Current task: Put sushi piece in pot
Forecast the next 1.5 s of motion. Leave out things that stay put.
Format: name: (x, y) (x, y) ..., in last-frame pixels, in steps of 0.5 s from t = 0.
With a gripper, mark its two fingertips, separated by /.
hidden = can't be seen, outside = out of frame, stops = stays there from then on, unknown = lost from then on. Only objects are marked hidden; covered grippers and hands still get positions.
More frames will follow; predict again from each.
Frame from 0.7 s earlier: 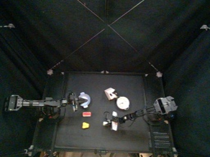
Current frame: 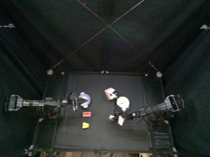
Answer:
white sushi piece: (112, 118) (126, 107) stops
right gripper: (111, 120)/(113, 116) (123, 107)/(126, 104) stops

